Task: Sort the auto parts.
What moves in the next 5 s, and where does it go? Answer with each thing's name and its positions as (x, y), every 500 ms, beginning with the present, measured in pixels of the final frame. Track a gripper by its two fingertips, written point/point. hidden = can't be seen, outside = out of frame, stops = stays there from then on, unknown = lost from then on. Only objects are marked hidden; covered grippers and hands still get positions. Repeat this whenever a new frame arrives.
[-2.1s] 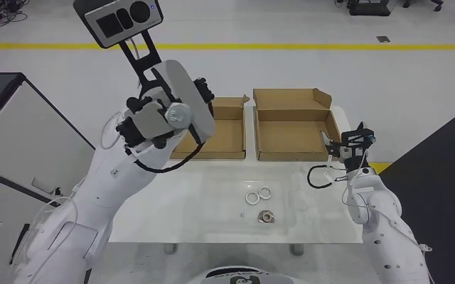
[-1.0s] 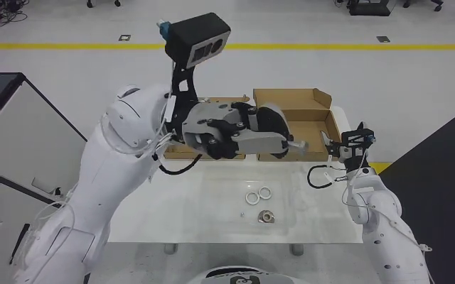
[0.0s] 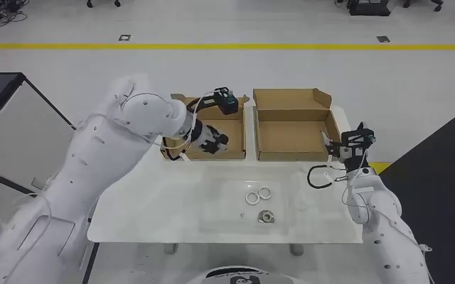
left gripper: (225, 149)/(226, 145) (221, 135)/(223, 131) (221, 135)/(223, 131) (216, 136)/(219, 133) (215, 139)/(218, 135) (215, 141)/(217, 137) (216, 143)/(217, 138) (226, 141)/(218, 132) (237, 140)/(220, 126) (242, 158)/(224, 140) (237, 193)/(222, 174)

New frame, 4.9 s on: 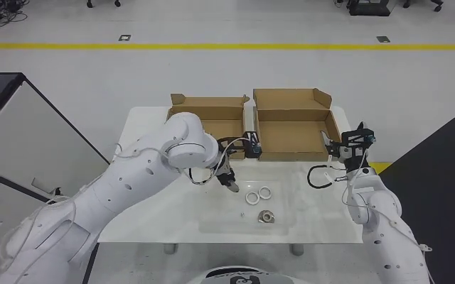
left gripper: (237, 191)/(223, 172) (235, 200)/(221, 180) (242, 214)/(230, 195) (244, 217)/(235, 201) (243, 216)/(238, 207) (243, 216)/(240, 210) (243, 216)/(240, 211) (243, 215)/(241, 212) (246, 210)/(245, 207) (256, 202)/(255, 198) (265, 194)/(264, 190)

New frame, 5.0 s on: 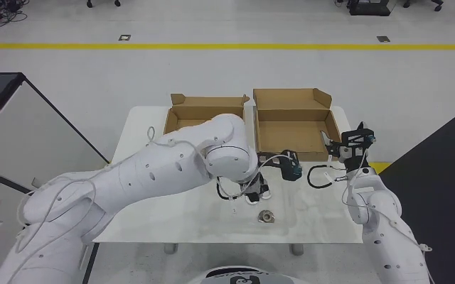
short silver socket screw: hidden (290, 151) (278, 140) (267, 124) (238, 109) (210, 95) (187, 91) (185, 94) (240, 108) (219, 100) (256, 109)
left gripper: (265, 194)/(264, 190) (288, 152)/(289, 148) (274, 141)/(275, 137) (262, 126)/(264, 122) (234, 111)/(238, 108) (206, 96)/(212, 94) (184, 93)/(191, 91) (182, 96)/(189, 94) (235, 110)/(240, 106) (215, 101)/(222, 99) (252, 110)/(255, 106)

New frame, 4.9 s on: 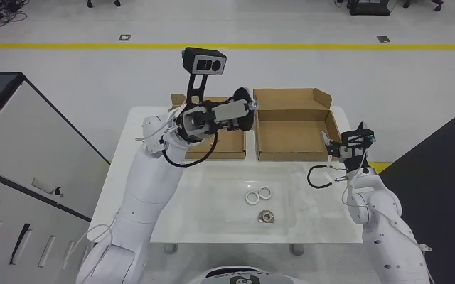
short silver socket screw: (253, 106) (266, 120) (254, 125) hidden hidden hidden hidden hidden hidden hidden hidden
left gripper: (249, 107)/(252, 104) (264, 121)/(264, 118) (252, 126)/(252, 123) (227, 127)/(227, 124) (202, 128)/(201, 124) (185, 131)/(185, 127) (182, 137)/(183, 132) (195, 136)/(181, 126) (210, 137)/(190, 125) (225, 140)/(201, 126) (210, 163)/(192, 142)

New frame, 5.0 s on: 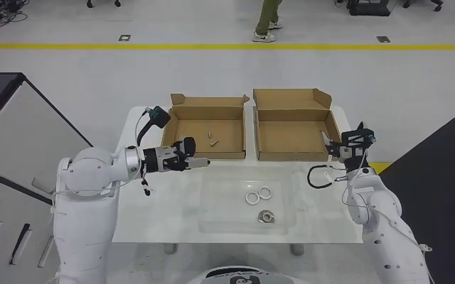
right gripper: (321, 131)/(362, 122) (314, 136)/(353, 119) (289, 160)/(311, 126) (272, 183)/(279, 144) (257, 204)/(262, 169) (260, 206)/(265, 171) (264, 211)/(268, 177) (267, 217)/(270, 184) (264, 219)/(268, 192) (264, 221)/(268, 200) (264, 220)/(267, 204)

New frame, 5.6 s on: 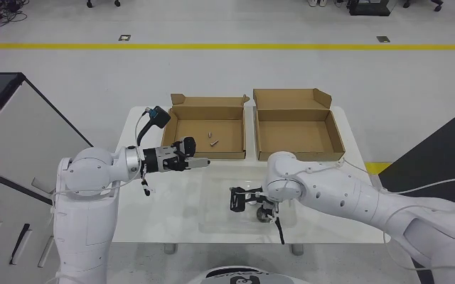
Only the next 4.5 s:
round metal flange: (264, 215) (264, 215) (264, 215) (267, 209) (270, 202) (269, 200) (275, 169) (279, 156) (321, 164) (336, 160)
right gripper: (264, 219)/(266, 209) (264, 219)/(266, 209) (264, 219)/(266, 209) (267, 212)/(269, 203) (270, 205)/(272, 196) (270, 202)/(272, 193) (275, 171)/(275, 162) (284, 158)/(282, 148) (327, 163)/(318, 154) (341, 160)/(330, 153)

